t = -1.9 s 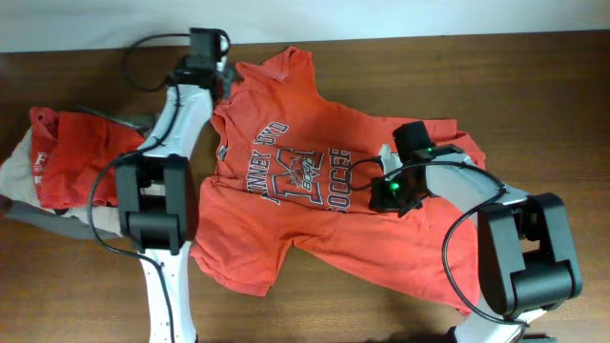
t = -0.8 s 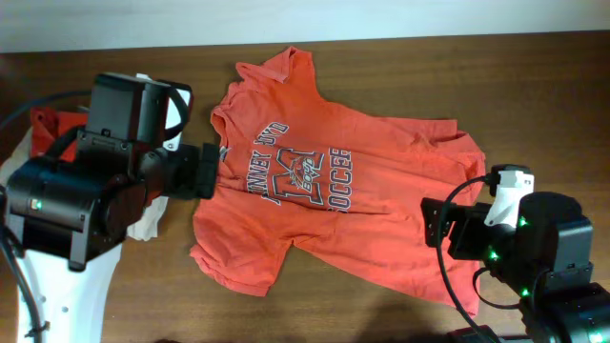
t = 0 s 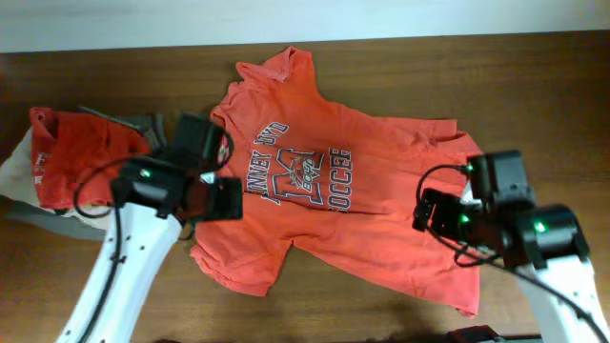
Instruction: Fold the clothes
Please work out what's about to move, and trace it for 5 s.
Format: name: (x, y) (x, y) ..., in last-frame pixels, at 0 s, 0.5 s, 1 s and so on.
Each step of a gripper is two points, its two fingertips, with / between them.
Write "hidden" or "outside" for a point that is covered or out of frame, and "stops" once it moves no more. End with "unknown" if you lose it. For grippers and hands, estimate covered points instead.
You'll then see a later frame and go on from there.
red soccer T-shirt: (335, 187) (335, 187) (335, 187) (335, 187) (335, 189) (335, 194) (335, 199) (335, 205) (347, 190) (354, 183) (355, 185)
robot's left gripper: (182, 205)/(231, 202) (206, 259)/(251, 254) (217, 270)/(260, 258) (223, 283)/(261, 266) (244, 284)/(245, 284) (242, 319)/(242, 319) (239, 335)/(244, 333) (230, 318)/(251, 314) (226, 242)/(253, 237) (229, 207)/(262, 203) (249, 183)/(262, 185)
robot's right gripper: (417, 212)/(465, 229) (434, 242)/(473, 270) (428, 257)/(464, 288) (427, 257)/(462, 288) (424, 276)/(450, 302) (422, 254)/(447, 277) (439, 173)/(466, 192) (437, 161)/(443, 166) (447, 125)/(450, 127) (457, 114)/(474, 124) (497, 89)/(523, 103)

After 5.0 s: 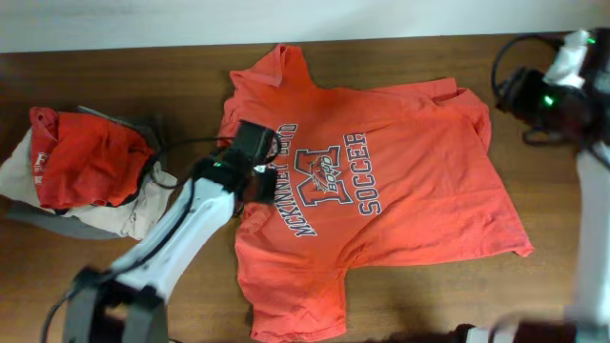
robot's left gripper: (249, 183)/(262, 185) (246, 210)/(250, 211) (204, 223)/(213, 223) (189, 218)/(209, 217) (226, 207)/(242, 207) (201, 243)/(211, 242) (184, 222)/(204, 218) (171, 208)/(203, 201) (163, 214)/(197, 213) (214, 240)/(241, 241) (231, 235)/(259, 240)
robot's right gripper: (497, 89)/(523, 103) (501, 125)/(533, 140) (501, 126)/(533, 141) (498, 126)/(530, 140) (496, 126)/(528, 141) (495, 128)/(527, 142) (494, 126)/(530, 142) (494, 126)/(530, 143) (493, 177)/(535, 195) (469, 214)/(508, 234) (460, 190)/(496, 216)

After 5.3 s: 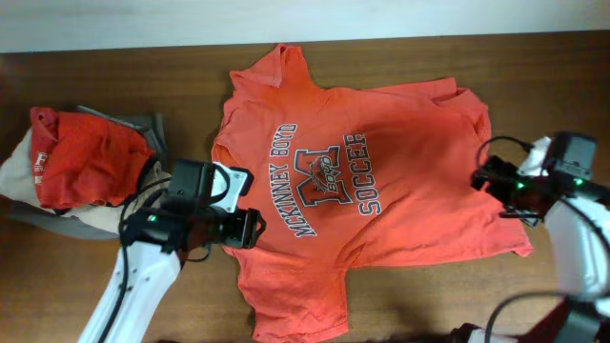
robot's left gripper: (236, 219)/(264, 225) (264, 227)/(288, 235) stops
robot's right gripper: (475, 177)/(510, 202) (506, 209)/(528, 243) (510, 222)/(516, 232) (503, 172)/(511, 176) (513, 223)/(533, 252) (505, 231)/(515, 263) (515, 181)/(518, 189) (520, 189)/(532, 214) (514, 223)/(522, 245) (482, 205)/(484, 207) (522, 200)/(522, 200)

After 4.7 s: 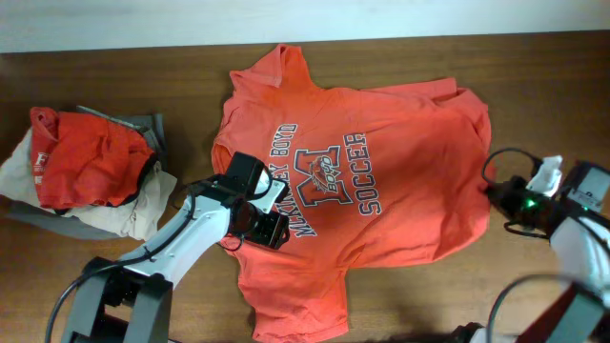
robot's left gripper: (263, 230)/(287, 238) (263, 230)/(287, 238) (263, 230)/(287, 238) (264, 226)/(289, 234) (264, 226)/(289, 234) (264, 226)/(289, 234) (264, 226)/(289, 234) (264, 224)/(289, 232) (262, 221)/(287, 229) (240, 206)/(269, 213) (238, 204)/(262, 208)
robot's right gripper: (491, 189)/(491, 189) (523, 206)/(531, 215) (512, 160)/(526, 171) (504, 107)/(515, 116) (485, 113)/(496, 121) (464, 114)/(471, 118) (472, 82)/(475, 83) (483, 82)/(500, 87) (496, 147)/(514, 163) (521, 166)/(547, 188) (501, 204)/(512, 213)

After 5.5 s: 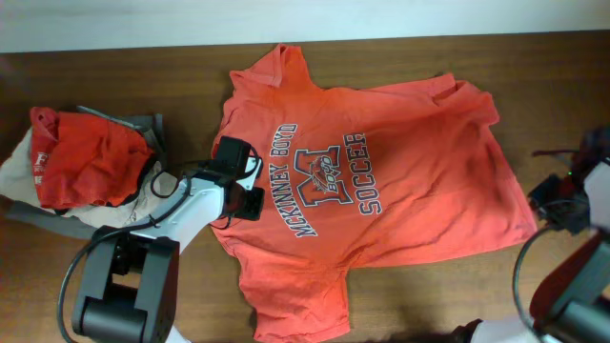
red soccer T-shirt: (357, 183) (357, 183) (357, 183) (357, 183) (365, 183) (368, 185) stops
robot's left gripper: (242, 206)/(257, 209) (242, 206)/(257, 209) (242, 206)/(257, 209) (243, 206)/(258, 209) (244, 206)/(258, 209) (245, 206)/(259, 208) (239, 198)/(258, 202) (192, 147)/(219, 152) (163, 215)/(199, 214) (223, 286)/(253, 282) (248, 307)/(275, 311)
robot's right gripper: (541, 219)/(547, 224) (522, 203)/(541, 221) (521, 231)/(537, 253) (522, 230)/(526, 238) (559, 224)/(560, 226) (558, 230)/(572, 251) (486, 171)/(502, 181) (476, 153)/(513, 156) (461, 182)/(506, 190) (453, 206)/(493, 228) (452, 207)/(492, 228)

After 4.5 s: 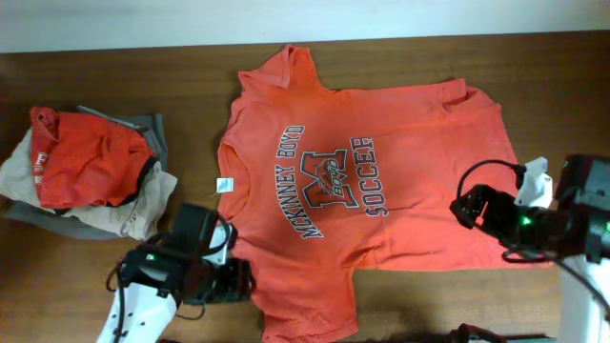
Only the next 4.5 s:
robot's left gripper: (223, 286)/(253, 282) (248, 307)/(275, 311) (259, 317)/(285, 322) (280, 317)/(280, 317) (279, 276)/(280, 276) (255, 252)/(265, 251) (258, 265)/(281, 270) (283, 274)/(303, 292) (295, 281)/(307, 305) (303, 286)/(303, 287)

